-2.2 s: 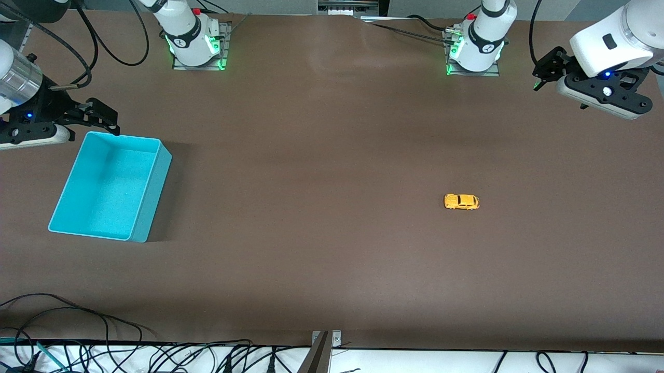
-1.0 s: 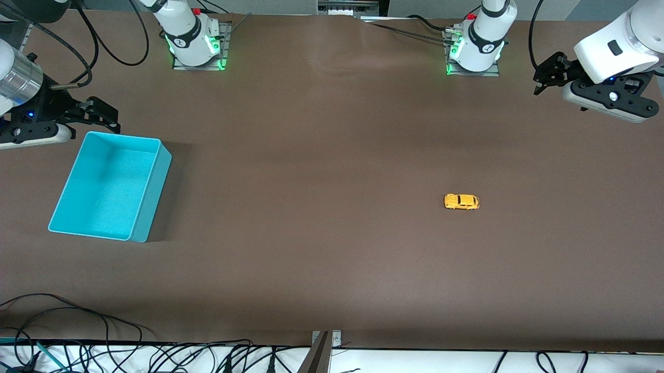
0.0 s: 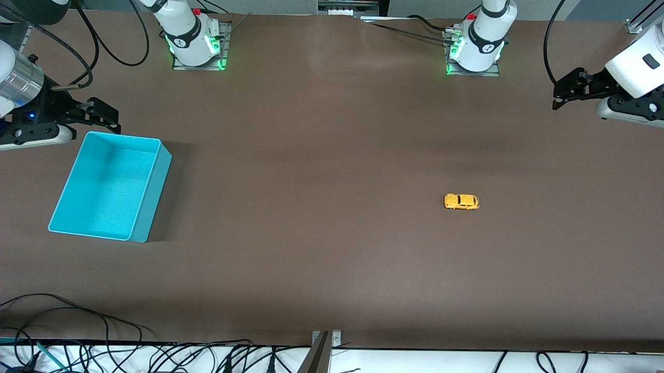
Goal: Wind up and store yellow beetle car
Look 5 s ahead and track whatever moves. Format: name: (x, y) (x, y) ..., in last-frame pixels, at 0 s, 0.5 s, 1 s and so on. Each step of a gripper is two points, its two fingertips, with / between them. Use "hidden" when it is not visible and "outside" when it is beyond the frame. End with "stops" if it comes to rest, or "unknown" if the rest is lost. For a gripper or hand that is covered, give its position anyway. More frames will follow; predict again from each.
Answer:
robot's left gripper: (556, 105)/(601, 113) (555, 105)/(600, 114) (555, 106)/(600, 114) (555, 106)/(600, 114) (550, 112)/(594, 121) (536, 136)/(572, 158) (514, 156)/(537, 184) (479, 177)/(488, 206) (463, 182)/(465, 210) (461, 185)/(462, 212) (461, 190)/(462, 209)

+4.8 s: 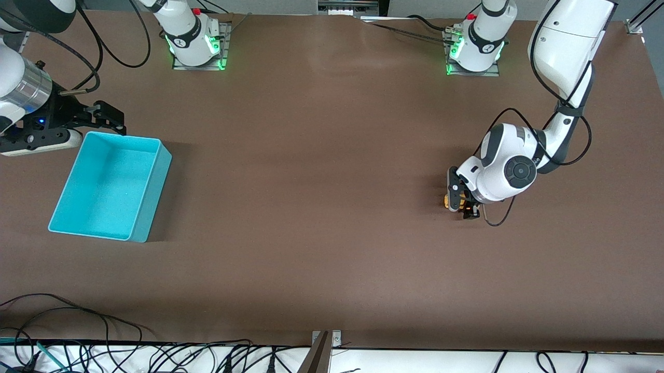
yellow beetle toy car: (462, 202) (464, 200) (475, 201) (493, 202) (511, 203) (521, 203) (530, 203) (537, 203) (540, 203) stops
robot's left gripper: (461, 187)/(462, 211) (463, 194)/(464, 207) (467, 195)/(468, 207) (484, 196)/(485, 209) (510, 197)/(511, 209) (526, 198)/(528, 210) (534, 197)/(535, 210) (540, 198)/(542, 210) stops

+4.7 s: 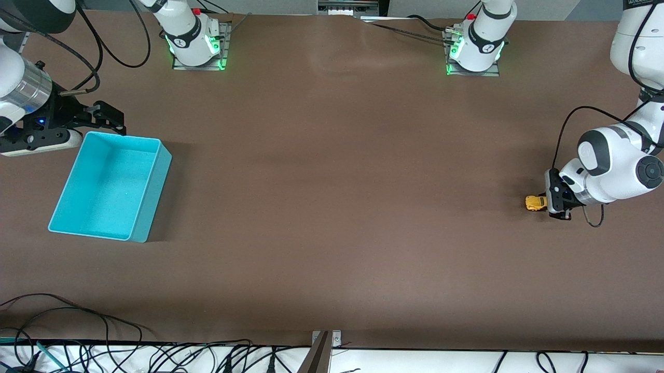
yellow beetle toy car: (543, 203) (544, 203) (544, 203) (484, 200) (333, 191) (206, 185) (197, 186) (188, 187) stops
robot's left gripper: (543, 198)/(544, 210) (544, 198)/(545, 210) (544, 197)/(546, 211) (552, 190)/(554, 217) (565, 178)/(568, 207) (569, 172)/(573, 203) (565, 166)/(571, 197) (555, 144)/(569, 175) (530, 126)/(560, 150) (532, 129)/(573, 142) (553, 121)/(596, 127)
robot's right gripper: (83, 139)/(123, 132) (83, 139)/(123, 132) (83, 139)/(123, 132) (83, 139)/(123, 132) (83, 139)/(122, 132) (83, 139)/(122, 132) (84, 139)/(123, 132) (98, 154)/(136, 145) (141, 203)/(167, 182) (166, 223)/(183, 198) (177, 207)/(192, 183)

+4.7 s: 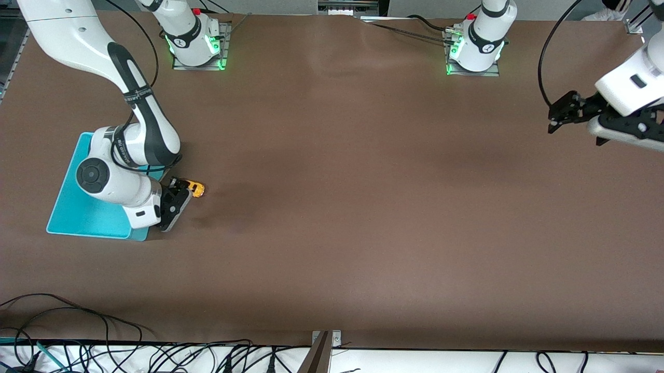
yellow beetle toy car: (188, 188) (187, 188) (187, 188) (187, 189) (187, 189) (187, 189) (187, 189) (185, 187) (172, 177) (149, 169) (118, 166)
robot's left gripper: (551, 129)/(595, 140) (549, 122)/(590, 126) (539, 118)/(580, 120) (540, 116)/(582, 118) (533, 110)/(575, 113) stops
robot's right gripper: (172, 218)/(188, 193) (180, 200)/(195, 177) (183, 196)/(194, 178) (184, 188)/(185, 185) (183, 188)/(185, 185) (179, 194)/(188, 178) (179, 197)/(191, 177) (182, 194)/(188, 182) (167, 183)/(173, 171) (144, 175)/(149, 161) (114, 173)/(116, 159)

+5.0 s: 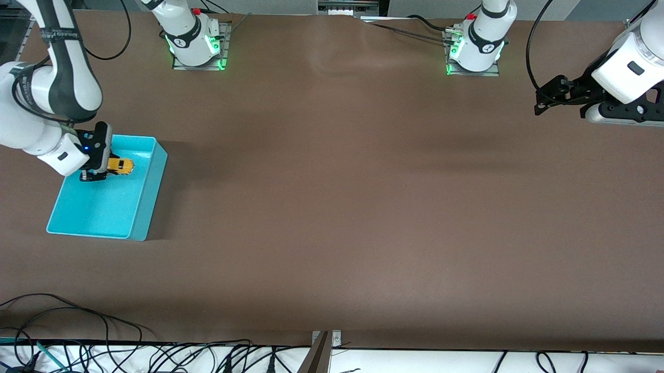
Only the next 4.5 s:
robot's right gripper: (113, 173)/(115, 160) (112, 176)/(112, 163) (120, 180)/(119, 168) (123, 181)/(122, 163) (111, 181)/(111, 155) (98, 179)/(106, 150) (106, 177)/(127, 151) (94, 169)/(126, 150) (94, 149)/(132, 139) (69, 145)/(110, 140)

